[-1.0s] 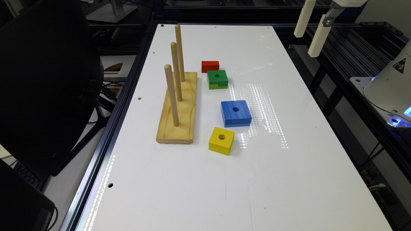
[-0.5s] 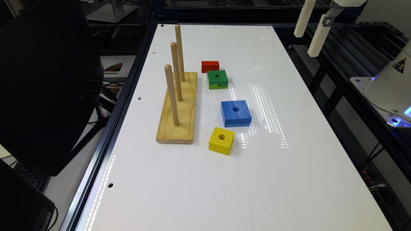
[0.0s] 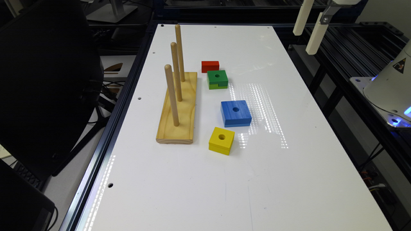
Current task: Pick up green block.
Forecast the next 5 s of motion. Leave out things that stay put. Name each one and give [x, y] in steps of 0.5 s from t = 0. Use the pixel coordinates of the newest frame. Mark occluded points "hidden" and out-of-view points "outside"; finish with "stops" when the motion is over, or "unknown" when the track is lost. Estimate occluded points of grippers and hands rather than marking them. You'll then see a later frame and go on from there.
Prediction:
gripper: [302, 40] [300, 37] [294, 32] [279, 29] [262, 29] [249, 26] [237, 27] [235, 24] [234, 28] [225, 44] [224, 44]

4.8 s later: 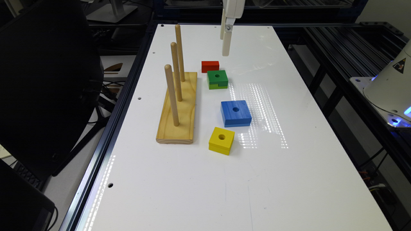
green block: [218, 80] [218, 80] [218, 80] [218, 80] [218, 80] [218, 80] [218, 80] [218, 80] [217, 80] [218, 72] [220, 62]
gripper: [224, 44] [224, 45] [223, 56] [223, 63] [222, 68] [222, 71] [221, 71] [218, 71] [214, 82] [214, 82] [215, 67]

